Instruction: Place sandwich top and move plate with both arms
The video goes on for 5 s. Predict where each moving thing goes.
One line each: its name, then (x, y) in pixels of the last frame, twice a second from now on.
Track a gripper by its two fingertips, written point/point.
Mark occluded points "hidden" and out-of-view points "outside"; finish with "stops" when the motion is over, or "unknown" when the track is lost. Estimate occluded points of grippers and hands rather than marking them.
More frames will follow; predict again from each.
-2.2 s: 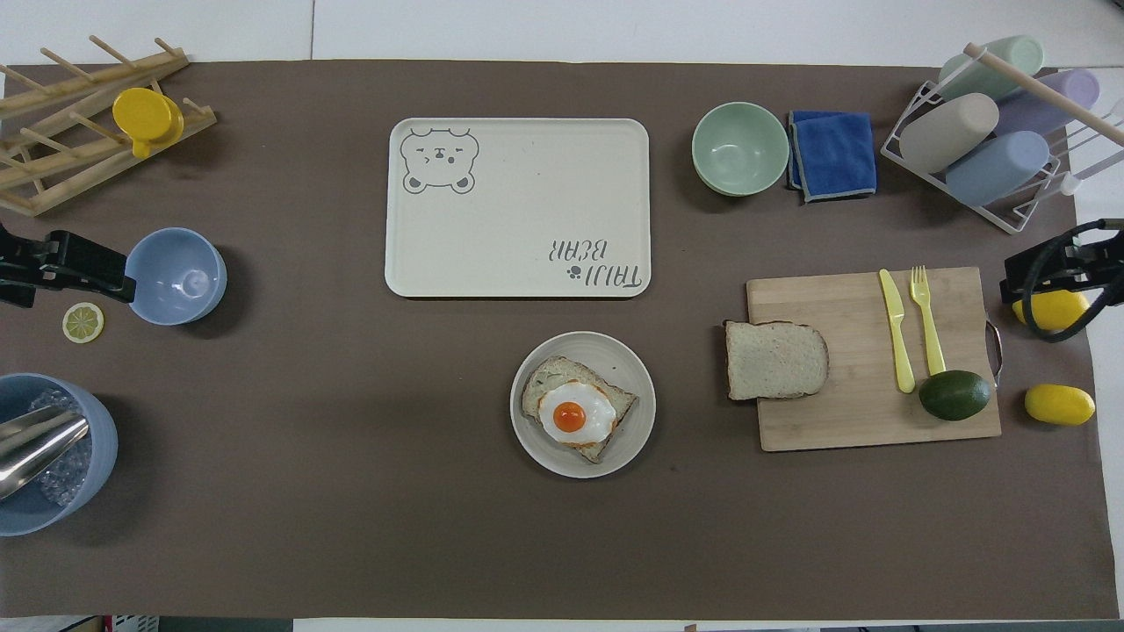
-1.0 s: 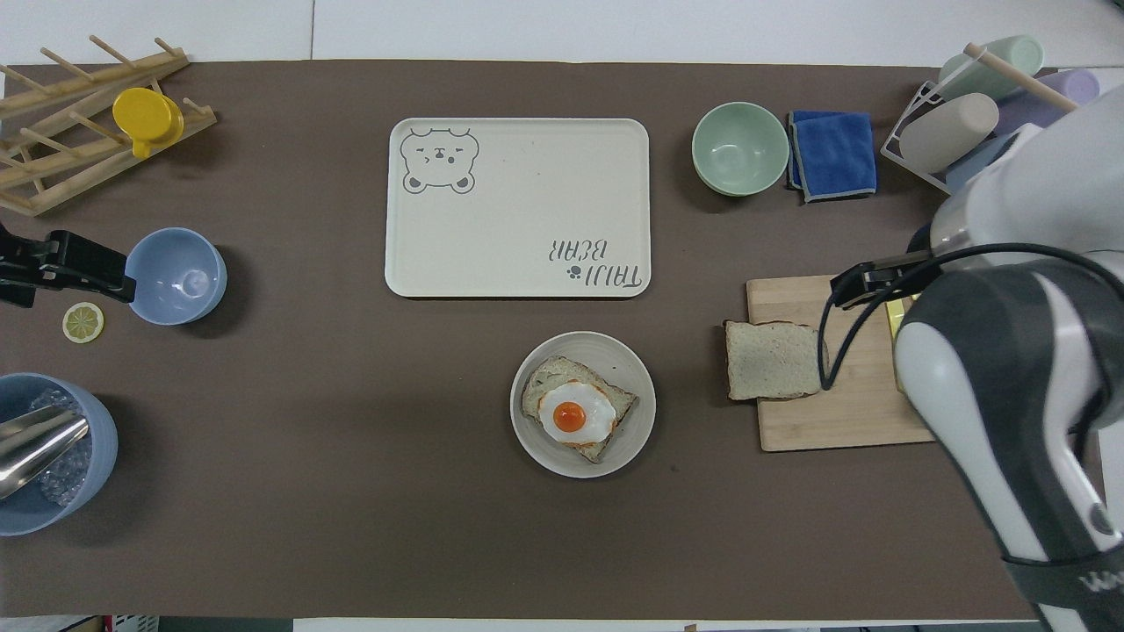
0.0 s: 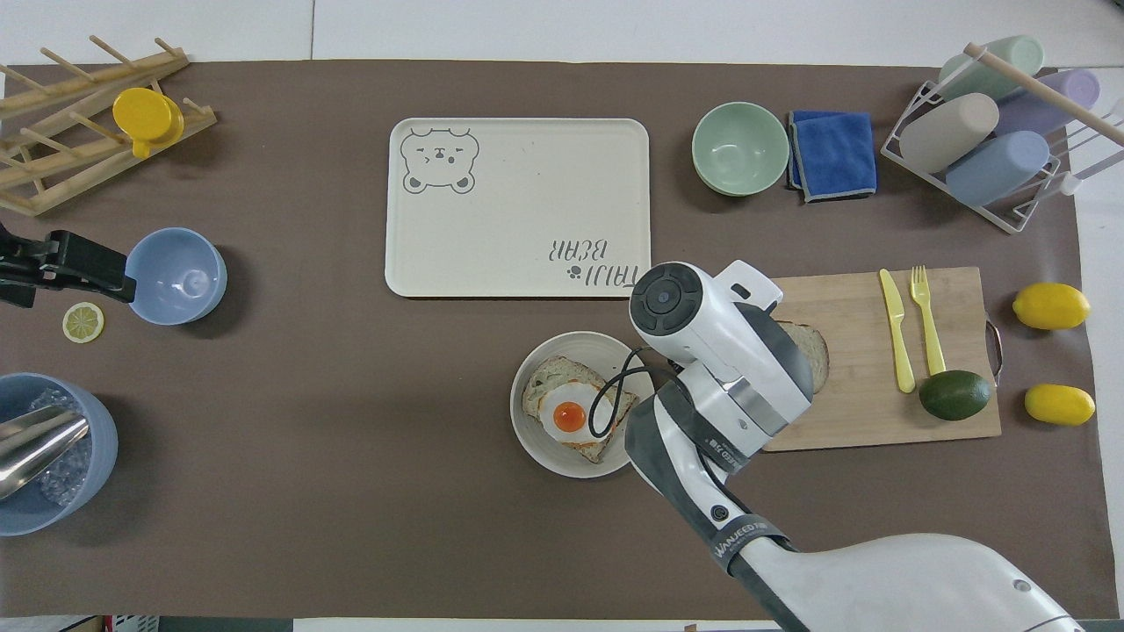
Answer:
plain bread slice: (776, 360) (776, 360) (780, 358) hidden (604, 395) (597, 406) hidden (599, 402) stops
robot's left gripper: (124, 290)/(29, 296) (124, 290)/(29, 296) (124, 290)/(29, 296) (124, 290)/(29, 296) (124, 290)/(29, 296) (124, 290)/(29, 296) (124, 290)/(29, 296) (148, 310)/(54, 314) (346, 363)/(272, 368) (485, 397)/(421, 403) (516, 400)/(464, 412)
robot's right gripper: (771, 357)/(707, 362) (776, 366)/(719, 371) (766, 368)/(747, 370) (706, 365)/(698, 367) (604, 419)/(598, 420) (589, 411)/(552, 417) (714, 314)/(637, 310) (958, 291)/(869, 282) (1091, 300)/(996, 298) (1088, 294)/(995, 301) (1118, 297)/(1026, 304)

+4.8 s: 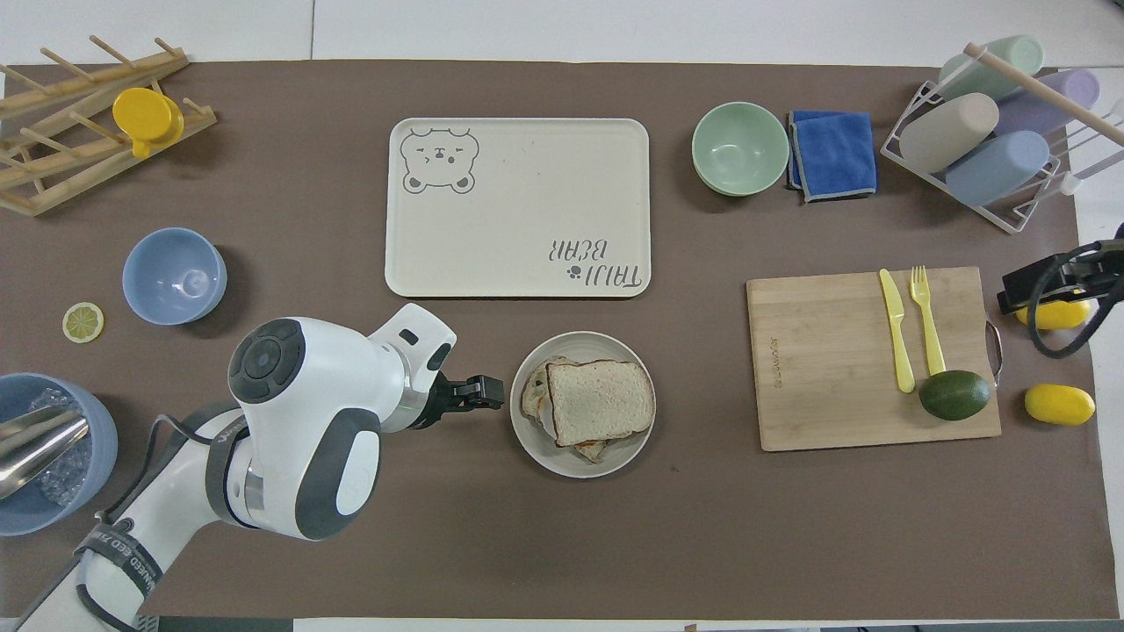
plain bread slice: (599, 402) (599, 402) (599, 402) (599, 401) (596, 389) (584, 356) (541, 283) (515, 214) (517, 199) stops
round white plate: (583, 404) (583, 404) (583, 404) (583, 402) (583, 396) (574, 367) (532, 295) (507, 226) (508, 210) stops
bread slice with fried egg: (576, 409) (576, 409) (576, 409) (577, 408) (579, 401) (572, 374) (529, 303) (503, 234) (504, 217) stops
robot's left gripper: (497, 397)/(440, 409) (537, 402)/(491, 414) (535, 400)/(503, 409) (528, 402)/(515, 405) (522, 403)/(520, 403) (511, 385)/(509, 386) (484, 323)/(482, 324) (431, 225)/(429, 225) (441, 217)/(439, 217) (453, 215)/(435, 219) (410, 194)/(357, 210)

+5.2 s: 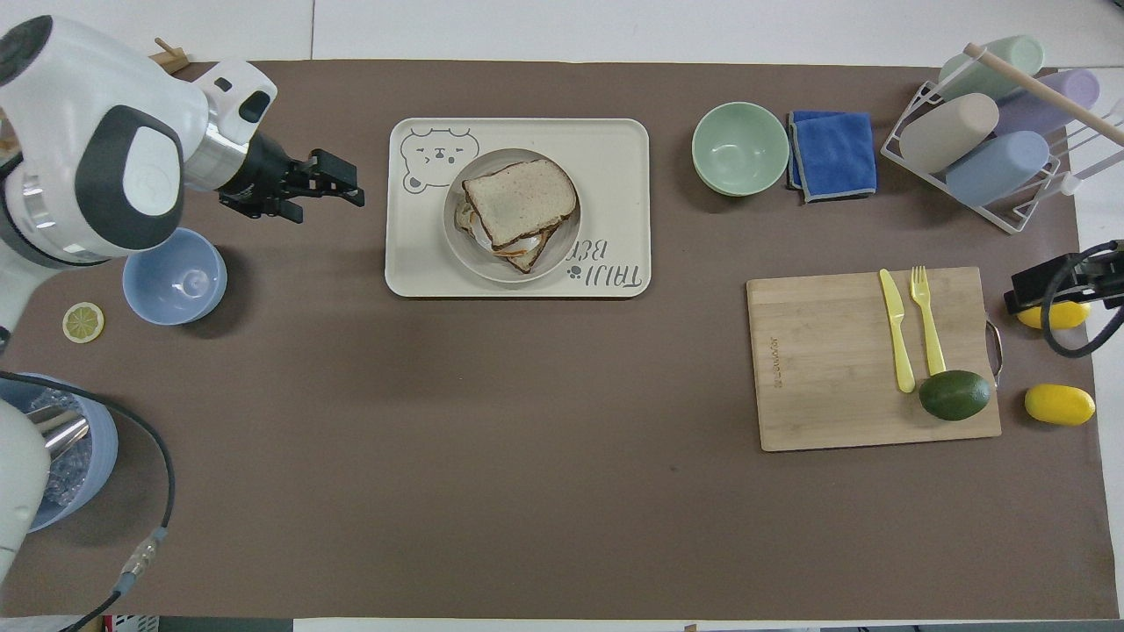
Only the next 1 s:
robot's left gripper: (352, 198)/(295, 215) (189, 248)/(105, 259) (110, 327)/(9, 336)
robot's right gripper: (1105, 297)/(1013, 302) (1106, 296)/(1013, 303) (1080, 306)/(988, 315)

